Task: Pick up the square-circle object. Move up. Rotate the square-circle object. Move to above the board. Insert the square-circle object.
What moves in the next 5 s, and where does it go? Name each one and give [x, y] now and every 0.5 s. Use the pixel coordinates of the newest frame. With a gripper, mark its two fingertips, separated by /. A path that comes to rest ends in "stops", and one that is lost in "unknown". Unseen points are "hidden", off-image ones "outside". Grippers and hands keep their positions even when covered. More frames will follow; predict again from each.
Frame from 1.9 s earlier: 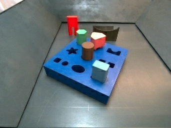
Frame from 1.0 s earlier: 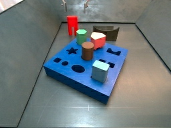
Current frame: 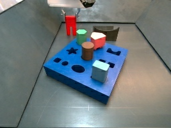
red two-legged square-circle peg: [71, 25] [71, 24] [70, 25] [70, 23] [72, 14] [73, 6] [74, 1] stops
gripper: [76, 22]/[67, 21] [75, 21]/[68, 21] [74, 22]/[67, 22] [74, 20]/[67, 19] [74, 11]/[67, 11] outside outside outside outside outside outside

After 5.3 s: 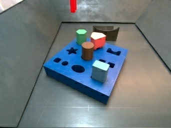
red two-legged square-circle peg: [73, 2] [73, 2] [73, 1] [74, 1] [74, 1] [74, 7] [74, 17] [75, 26] [75, 28] stops
gripper: outside outside outside outside outside outside [71, 13]/[79, 13] [72, 24]/[79, 24] [72, 25]/[80, 25] [68, 22]/[85, 22] [66, 14]/[84, 13]

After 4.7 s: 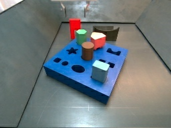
gripper: [67, 17]/[84, 17] [67, 14]/[84, 13] [67, 15]/[83, 12] [69, 16]/[81, 11] [72, 16]/[78, 11] [75, 17]/[76, 11] [78, 16]/[73, 11] [81, 16]/[70, 11] [83, 15]/[68, 12] [84, 14]/[67, 13] [83, 15]/[66, 15]

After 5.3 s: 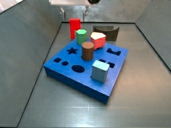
red two-legged square-circle peg: [75, 28] [74, 28] [69, 21] [63, 9] hidden hidden hidden hidden hidden [80, 1] [78, 9]
gripper: [83, 22]/[67, 21] [80, 29]/[71, 29] [74, 24]/[66, 24] [68, 11]/[60, 11] outside outside outside outside outside outside [84, 6]/[69, 4]

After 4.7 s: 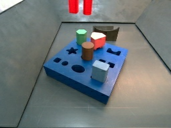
red two-legged square-circle peg: [80, 1] [76, 15] [70, 29] [64, 40] [60, 46] [60, 48] [60, 48] [60, 48] [57, 50] [58, 48] [59, 48]
blue board with shaped holes: [87, 67] [87, 67] [87, 67] [87, 67] [87, 67] [87, 67] [87, 67] [87, 67] [84, 67] [86, 64] [86, 62]
brown cylinder peg: [88, 51] [88, 51] [88, 51] [88, 51] [88, 51] [88, 51] [88, 51] [88, 51] [86, 51] [87, 49] [86, 47]
light blue rectangular block: [100, 71] [100, 71] [100, 71] [100, 71] [100, 71] [100, 71] [100, 71] [100, 71] [97, 72] [97, 68] [98, 66]
gripper: outside [83, 17]/[68, 15] [81, 34]/[68, 31] [71, 43]/[60, 40] [66, 50]/[55, 48] [66, 51]/[56, 48] [66, 51]/[56, 48] [66, 52]/[56, 48] [62, 54]/[53, 51] [64, 53]/[55, 50] [60, 54]/[52, 52]

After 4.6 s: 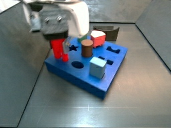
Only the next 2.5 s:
red two-legged square-circle peg: [59, 47] [59, 48] [59, 48] [59, 49] [54, 54] [51, 56]
blue board with shaped holes: [86, 64] [86, 62] [85, 61] [85, 59] [80, 61] [78, 63]
brown cylinder peg: [87, 48] [86, 47] [86, 46] [85, 44] [80, 47] [78, 48]
salmon three-prong peg: [98, 39] [96, 38] [94, 36] [93, 35] [89, 36] [87, 37]
light blue rectangular block: [98, 68] [98, 65] [99, 63] [99, 61] [94, 63] [92, 65]
gripper: [65, 51]/[57, 49] [60, 54]/[52, 51] [65, 49]/[56, 47] [65, 53]/[56, 51] [59, 57]/[50, 55] [57, 59]/[48, 57]

